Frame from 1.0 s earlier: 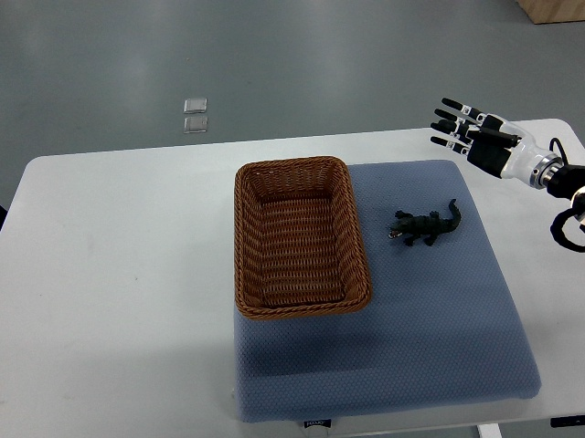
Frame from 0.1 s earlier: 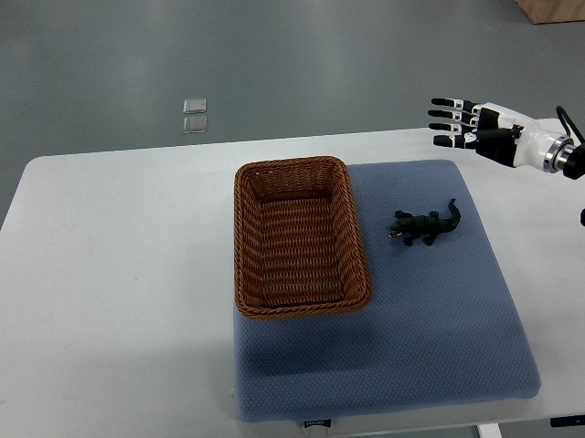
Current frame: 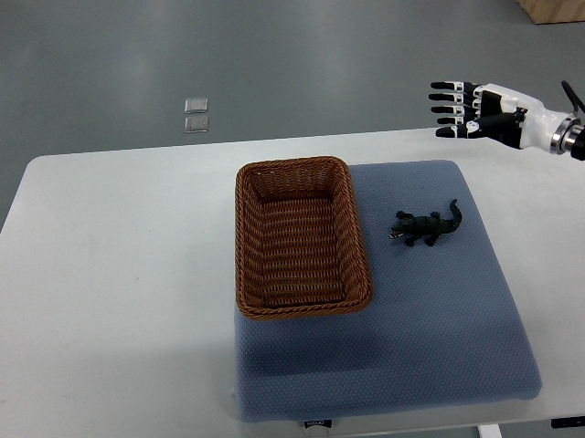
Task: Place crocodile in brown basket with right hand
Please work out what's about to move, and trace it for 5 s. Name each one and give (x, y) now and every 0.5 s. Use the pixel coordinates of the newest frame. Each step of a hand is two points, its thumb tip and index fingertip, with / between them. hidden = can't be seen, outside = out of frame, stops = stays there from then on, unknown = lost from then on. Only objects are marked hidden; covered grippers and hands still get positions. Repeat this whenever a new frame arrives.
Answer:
dark green toy crocodile: (426, 224) (426, 224) (426, 224) (426, 224) (426, 224) (426, 224) (426, 225) (427, 225) (427, 220) (420, 202) (402, 167)
white and black five-fingered robot hand: (456, 130)/(431, 85) (424, 162)/(389, 93) (442, 218)/(376, 173) (445, 231)/(381, 194) (445, 239)/(384, 208) (441, 240)/(382, 211) (438, 242)/(389, 223) (439, 241)/(392, 226) (438, 235)/(392, 220) (430, 217)/(386, 201) (414, 184)/(369, 163)

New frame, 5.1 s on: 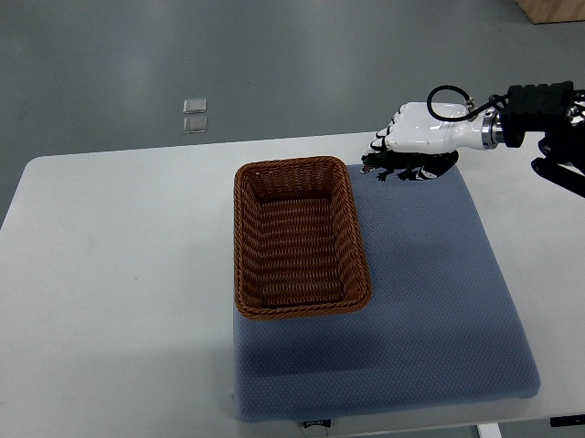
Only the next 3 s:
dark green toy crocodile: (399, 161) (358, 197) (318, 234) (293, 255) stops
white and black five-fingered robot hand: (410, 177)/(366, 156) (376, 204)/(321, 180) (341, 232)/(276, 204) (337, 234)/(270, 206) (378, 200)/(323, 173) (418, 166)/(376, 139) (442, 145)/(409, 120)

